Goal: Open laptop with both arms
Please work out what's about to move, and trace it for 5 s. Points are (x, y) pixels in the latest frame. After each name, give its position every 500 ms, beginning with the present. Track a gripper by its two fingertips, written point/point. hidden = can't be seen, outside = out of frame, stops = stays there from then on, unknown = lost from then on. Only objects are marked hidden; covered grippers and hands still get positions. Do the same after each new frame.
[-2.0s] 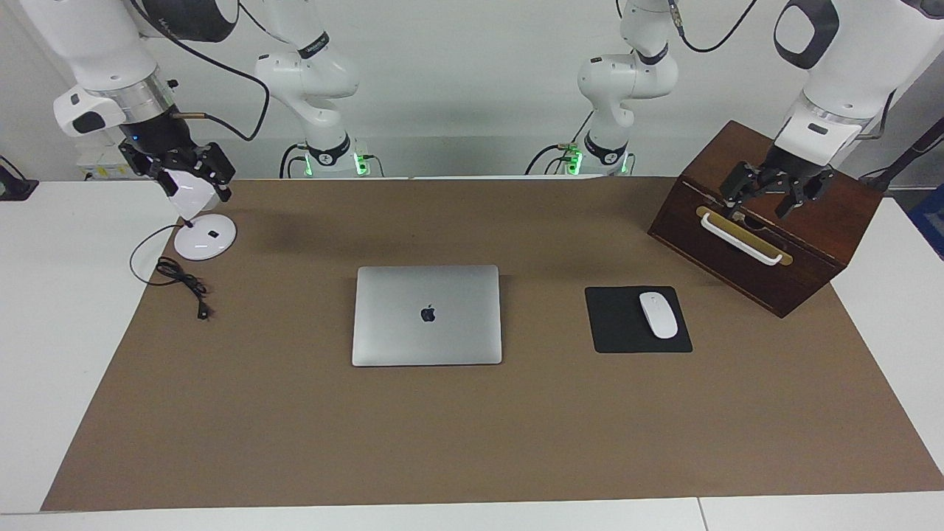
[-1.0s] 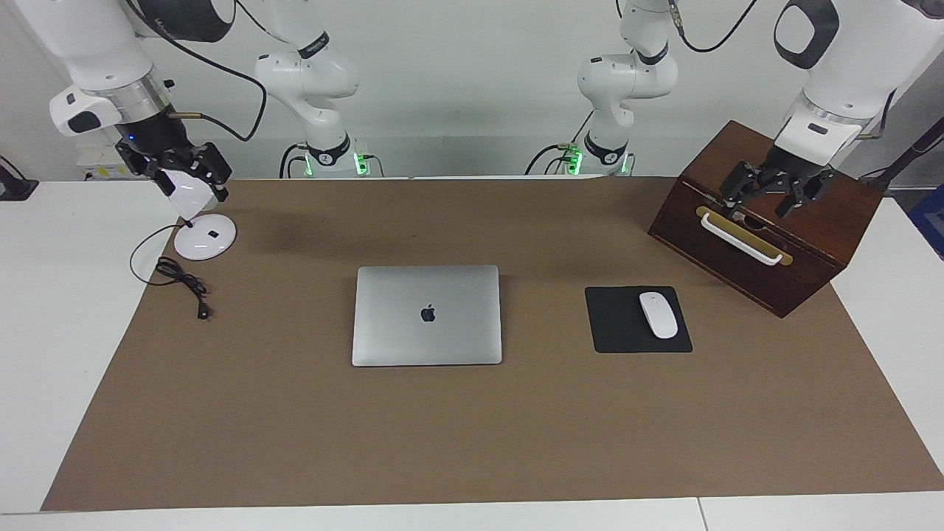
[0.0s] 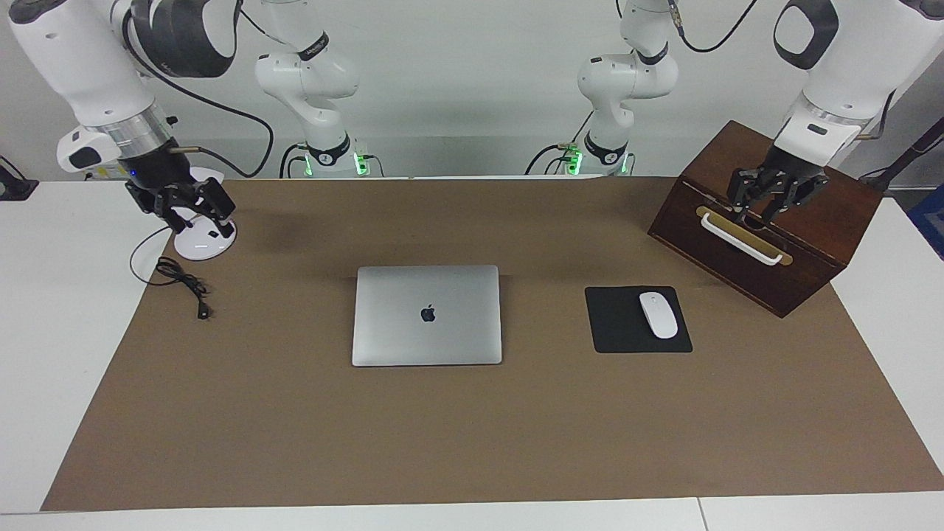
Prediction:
robot's left gripper: (735, 217)/(767, 217) (751, 221)/(751, 221) (732, 235)/(732, 235) (670, 253)/(670, 253) (627, 249)/(627, 249) (588, 249)/(589, 249) (554, 255)/(555, 255) (524, 258)/(524, 259) (498, 253)/(498, 253) (485, 263)/(485, 263) (479, 272)/(479, 272)
robot's right gripper: (182, 229)/(227, 233) (235, 262)/(265, 266) (293, 256)/(309, 259) (355, 234)/(367, 238) (383, 222)/(396, 230) (387, 228)/(399, 241) (382, 240)/(394, 255) (380, 251)/(391, 268) (380, 252)/(391, 268) stops

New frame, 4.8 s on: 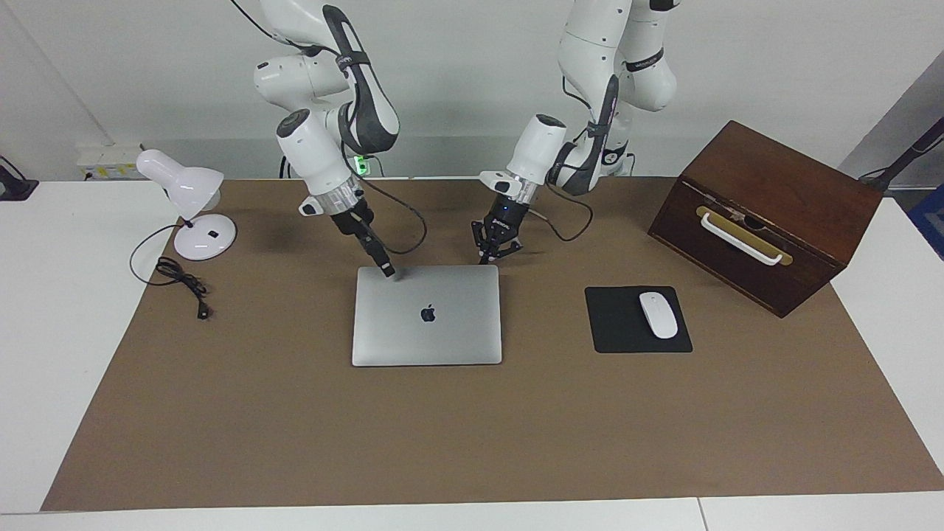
robot's left gripper: (480, 268)/(481, 269) (481, 275)/(481, 275) (484, 282)/(485, 283) stops
robot's right gripper: (379, 257)/(390, 274) (379, 260)/(391, 276) (376, 263)/(387, 279) (376, 265)/(387, 281) (375, 267)/(385, 283) (375, 269)/(385, 285) (374, 270)/(383, 287) (369, 281)/(378, 297) (363, 291)/(370, 306) (367, 311)/(372, 326) (360, 322)/(364, 336)

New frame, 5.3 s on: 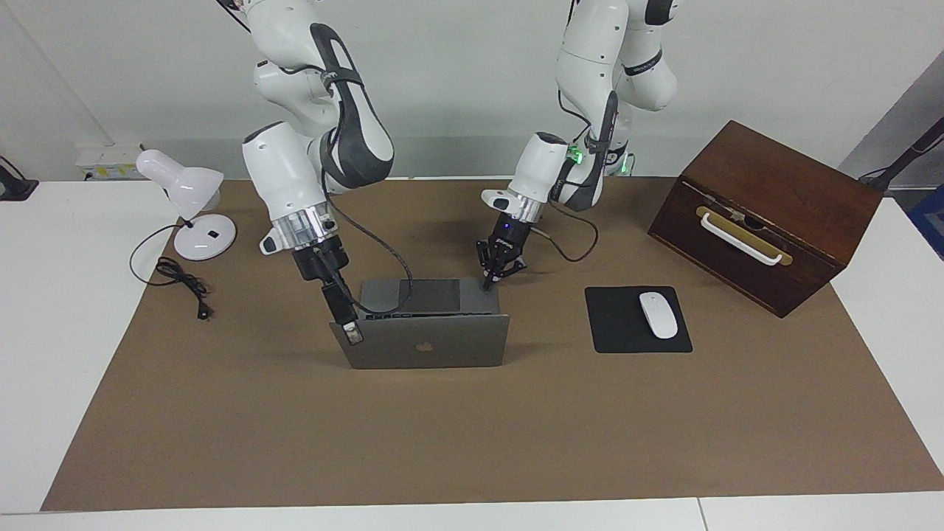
robot's left gripper: (486, 289)/(486, 289) (486, 289)/(486, 289) (488, 293)/(488, 293) (491, 301)/(491, 301) (505, 302)/(506, 302) (531, 293)/(531, 293) (551, 271)/(576, 280) (606, 254)/(650, 264) (670, 230)/(717, 235) (725, 194)/(773, 196) (730, 195)/(780, 197)
robot's right gripper: (354, 328)/(356, 342) (355, 335)/(358, 349) (358, 296)/(360, 311) (295, 272)/(297, 278) (249, 281)/(283, 269) (191, 245)/(238, 237) (189, 207)/(235, 213) (183, 180)/(229, 190) (194, 189)/(239, 198) (203, 197)/(250, 206) (201, 205)/(249, 213)

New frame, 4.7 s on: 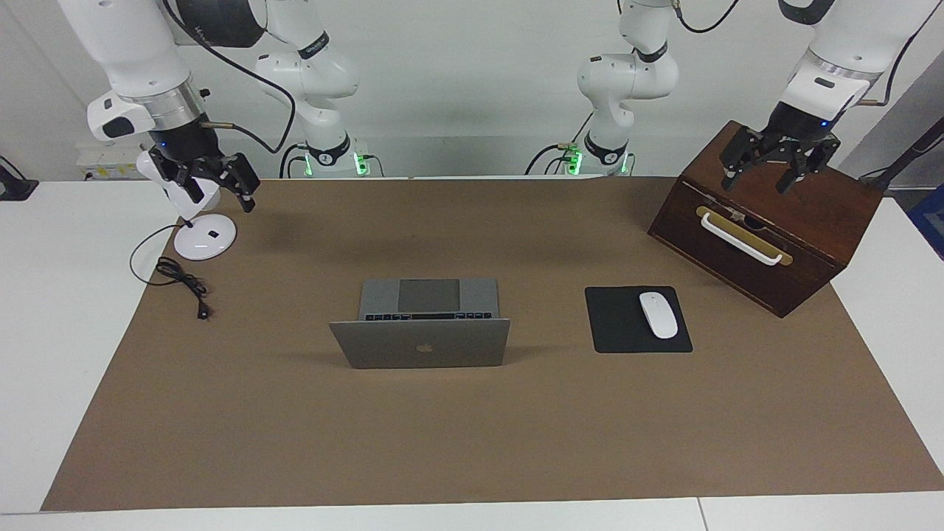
robot's left gripper: (730, 186)/(780, 189) (728, 200)/(778, 202) (724, 209)/(774, 211) (714, 209)/(765, 213) (724, 210)/(775, 211) (727, 211)/(777, 211) (722, 219)/(771, 218) stops
robot's right gripper: (201, 200)/(248, 208) (200, 207)/(248, 216) (189, 211)/(242, 218) (181, 212)/(238, 215) (190, 212)/(244, 217) (203, 211)/(253, 219) (206, 211)/(255, 219) (206, 211)/(256, 219) (204, 213)/(256, 217) (193, 218)/(250, 215) (192, 219)/(249, 216)

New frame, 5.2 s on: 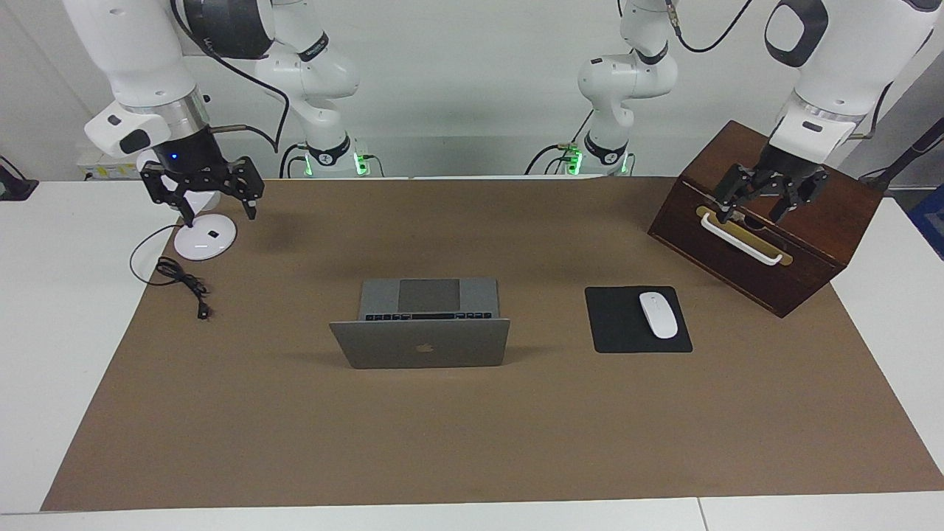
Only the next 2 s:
robot's right gripper: (193, 219)/(250, 216) (215, 219)/(271, 214) (229, 209)/(283, 202) (227, 202)/(280, 196) (212, 202)/(266, 197)

